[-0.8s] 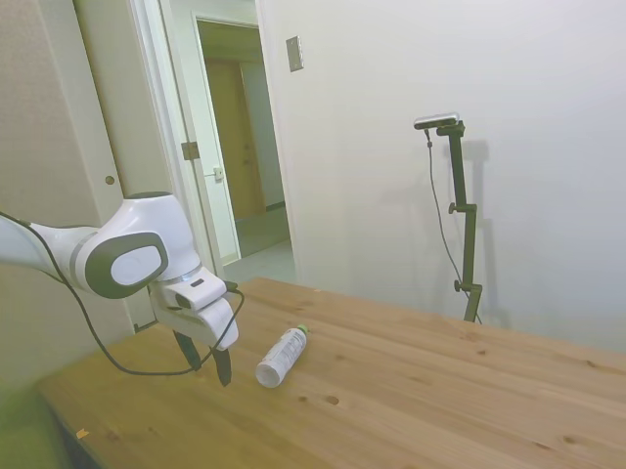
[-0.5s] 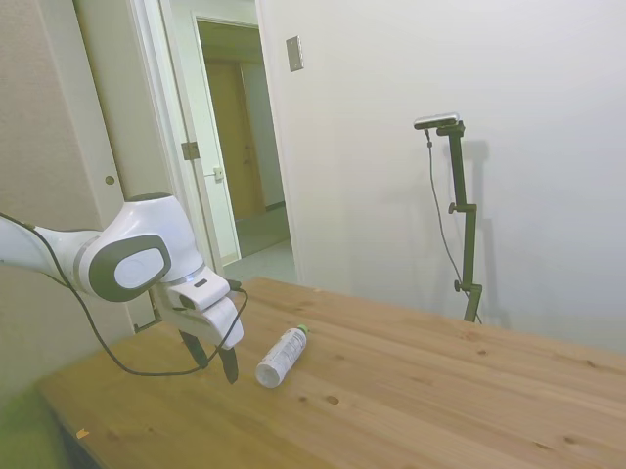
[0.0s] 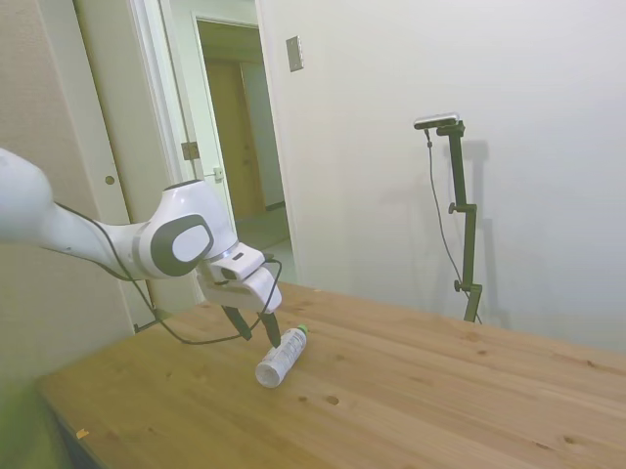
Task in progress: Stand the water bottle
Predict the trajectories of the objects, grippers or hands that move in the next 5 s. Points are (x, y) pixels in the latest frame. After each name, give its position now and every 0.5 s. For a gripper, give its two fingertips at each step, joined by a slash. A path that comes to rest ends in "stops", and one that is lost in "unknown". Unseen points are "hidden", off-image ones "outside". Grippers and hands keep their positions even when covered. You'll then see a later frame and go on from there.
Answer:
white water bottle with green cap: (282, 357) (282, 357) (282, 357) (282, 357) (280, 354) (276, 347) (272, 340) (303, 331) (343, 321) (373, 320) (389, 335)
gripper: (276, 343)/(250, 337) (307, 322)/(284, 317) (314, 332)/(291, 326) (318, 343)/(295, 336) (315, 345)/(296, 339) (307, 347)/(299, 344) (303, 328)/(298, 325) (313, 285)/(310, 282) (343, 274)/(340, 270) (402, 285)/(400, 280) (419, 297)/(417, 292)

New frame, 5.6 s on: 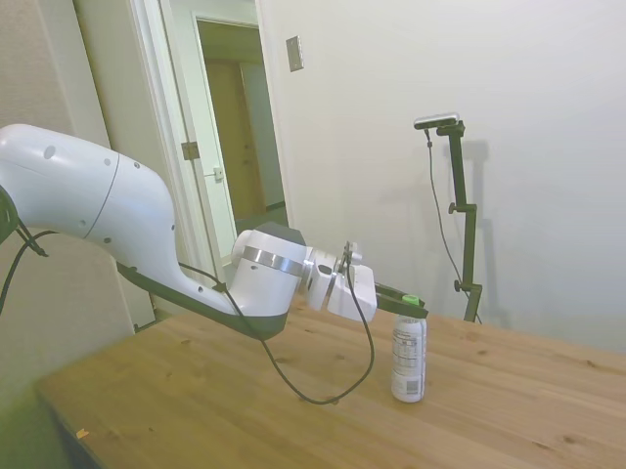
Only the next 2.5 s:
gripper: (421, 311)/(419, 306) (415, 313)/(413, 308) (395, 323)/(389, 307) (332, 305)/(322, 289) (243, 297)/(229, 281) (209, 305)/(193, 288)

